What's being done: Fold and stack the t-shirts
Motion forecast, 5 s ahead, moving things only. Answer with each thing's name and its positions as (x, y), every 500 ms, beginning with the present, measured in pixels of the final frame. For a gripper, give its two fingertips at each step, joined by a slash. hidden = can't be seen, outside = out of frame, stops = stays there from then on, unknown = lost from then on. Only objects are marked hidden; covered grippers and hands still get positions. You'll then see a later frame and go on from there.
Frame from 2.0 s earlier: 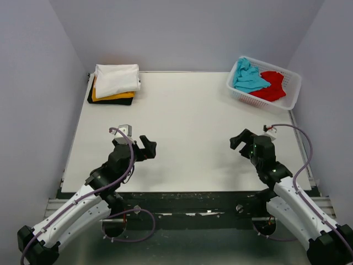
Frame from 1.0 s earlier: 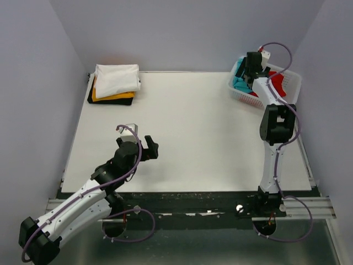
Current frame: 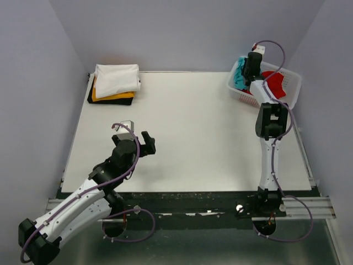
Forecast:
teal t-shirt: (246, 75) (252, 59) (226, 57) (201, 82) (198, 135) (203, 138) (208, 140) (209, 140) (207, 142) (204, 144) (202, 146)
robot's left gripper: (134, 141)/(154, 139) (139, 138)/(158, 136) (156, 143)/(173, 143) (154, 141)/(171, 141) (155, 148)/(172, 147) (169, 150)/(184, 149) (176, 153)/(180, 153) (178, 149)/(179, 149) (164, 150)/(165, 150) (161, 150)/(162, 150) (155, 152)/(156, 152)
robot's right gripper: (247, 69)/(248, 70) (260, 32)/(261, 32) (234, 16)/(234, 16) (210, 27)/(210, 27) (227, 119)/(228, 120) (244, 125)/(259, 137) (243, 126)/(260, 137) (243, 125)/(260, 135) (235, 132)/(250, 139) (239, 137)/(250, 142) (239, 148)/(248, 154)

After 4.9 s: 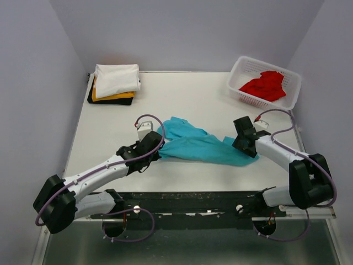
teal t-shirt: (202, 146) (199, 148) (198, 124) (194, 113) (196, 137) (195, 151) (194, 154) (194, 154) (196, 144) (198, 134) (199, 131)
robot's left gripper: (156, 152)/(156, 152) (155, 153)/(155, 153) (144, 114)/(144, 114) (98, 100)/(99, 100) (119, 77)/(119, 77) (134, 112)/(136, 111) (131, 105)/(148, 97) (164, 132)/(181, 129) (172, 151)/(187, 146) (207, 154)/(222, 149) (181, 146)/(199, 144)
robot's right gripper: (239, 146)/(250, 152) (240, 155)/(240, 155) (253, 102)/(253, 102) (290, 77)/(291, 77) (266, 68)/(266, 69) (216, 107)/(224, 111) (214, 95)/(230, 102) (213, 138)/(227, 147) (200, 114)/(213, 123) (189, 95)/(202, 100) (205, 96)/(221, 100)

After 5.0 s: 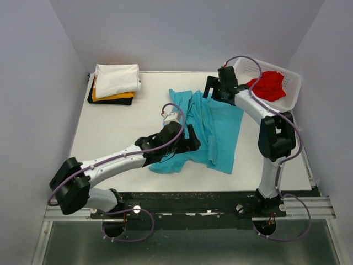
teal t-shirt: (199, 131) (199, 131) (199, 131) (199, 131) (199, 131) (199, 131) (198, 130) (190, 122) (171, 121) (156, 138) (175, 155)
robot's left gripper: (182, 146)/(200, 144) (138, 171)/(154, 164) (156, 169)/(157, 169) (158, 168)/(158, 167) (157, 168)/(157, 168) (156, 168)/(157, 168) (156, 168)/(156, 168) (144, 127)/(144, 127) (96, 92)/(96, 92) (31, 111)/(32, 112) (92, 95)/(92, 95)
robot's right gripper: (204, 96)/(221, 100) (219, 124)/(236, 130) (221, 128)/(238, 135) (221, 151)/(238, 156) (222, 166)/(235, 169) (223, 167)/(231, 170) (223, 167)/(223, 168) (230, 118)/(230, 118) (263, 74)/(263, 74) (287, 74)/(287, 74) (270, 92)/(271, 93)

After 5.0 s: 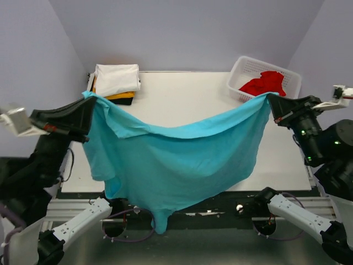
teal t-shirt: (175, 155) (193, 149) (189, 144) (189, 141) (188, 142) (188, 142) (189, 141) (188, 141) (185, 143) (185, 150) (185, 150)
robot's left gripper: (93, 94)/(94, 94) (127, 95)/(127, 95) (132, 90)/(132, 89) (137, 86)/(137, 86) (127, 91)/(143, 84) (140, 107)/(157, 101) (156, 139)/(172, 134) (150, 150)/(167, 144) (146, 153)/(163, 147) (139, 159)/(157, 153) (158, 144)/(174, 138)
robot's right gripper: (270, 93)/(270, 93) (265, 109)/(265, 109) (255, 100)/(255, 100) (243, 97)/(243, 97) (232, 92)/(240, 96) (213, 103)/(228, 108) (202, 104)/(217, 109) (200, 95)/(215, 100) (204, 102)/(218, 107) (214, 125)/(228, 134) (186, 117)/(200, 121)

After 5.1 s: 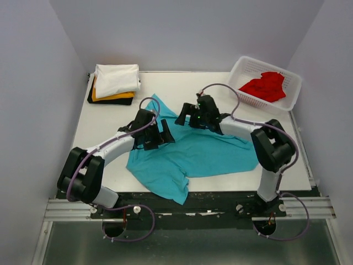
teal t-shirt: (185, 150) (182, 148) (182, 148) (181, 147) (181, 145) (181, 145) (181, 144) (182, 143) (184, 141) stops
robot's left gripper: (159, 146)/(174, 141) (158, 151)/(174, 145) (156, 152)/(171, 145) (156, 152)/(171, 145) (152, 153)/(168, 147) (153, 148)/(170, 143) (198, 145)/(214, 147) (195, 152)/(210, 155) (193, 154)/(208, 157) (191, 144)/(208, 148) (145, 148)/(161, 142)
robot's right gripper: (176, 122)/(191, 125) (161, 114)/(174, 116) (160, 117)/(173, 118) (149, 109)/(162, 109) (161, 89)/(174, 91) (177, 102)/(192, 101) (201, 107)/(217, 111) (201, 102)/(216, 106) (198, 83)/(213, 87) (202, 92)/(217, 95) (210, 125)/(225, 130)

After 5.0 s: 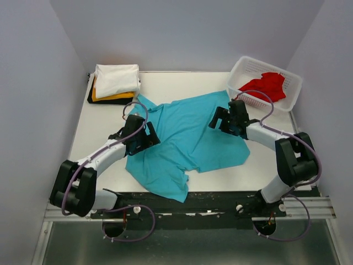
robot's left gripper: (144, 148)/(160, 141) (143, 130)/(159, 121) (146, 120)/(161, 111) (153, 111)/(166, 100) (157, 113)/(169, 101) (165, 82)/(176, 71) (152, 96)/(164, 85) (153, 96)/(161, 82) (158, 79)/(165, 65) (147, 113)/(162, 104) (144, 127)/(159, 118)
robot's right gripper: (210, 125)/(226, 130) (221, 125)/(236, 132) (229, 127)/(244, 136) (229, 121)/(244, 130) (220, 119)/(234, 126) (221, 120)/(236, 127) (222, 120)/(237, 126) stops

